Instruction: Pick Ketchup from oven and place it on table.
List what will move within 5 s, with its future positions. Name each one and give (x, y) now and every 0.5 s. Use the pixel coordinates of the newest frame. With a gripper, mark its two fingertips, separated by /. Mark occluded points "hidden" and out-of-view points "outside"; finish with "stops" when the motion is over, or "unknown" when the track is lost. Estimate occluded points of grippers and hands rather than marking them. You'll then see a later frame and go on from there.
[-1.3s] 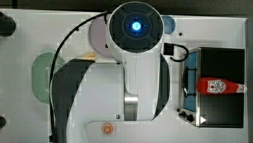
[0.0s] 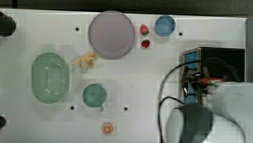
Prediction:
red ketchup bottle: (220, 86) (220, 86) (219, 86) (213, 80) (208, 74) (191, 74) (166, 78) (140, 83) (133, 83) (130, 81) (133, 80)
gripper: (198, 106)/(189, 82) (228, 106)/(225, 83) (216, 100)/(214, 80) (223, 98)/(222, 81) (213, 92)/(211, 79) (189, 77)/(184, 62) (136, 86)/(131, 74) (134, 92)/(131, 81) (139, 94)/(136, 84) (138, 87)/(133, 72) (139, 83)/(134, 64)

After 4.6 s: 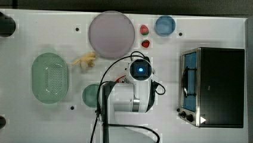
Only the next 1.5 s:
red ketchup bottle: (129, 81) (135, 80) stops
gripper: (137, 88)/(132, 72) (140, 76)/(134, 54) (147, 80)/(140, 52) (156, 82)/(150, 53)

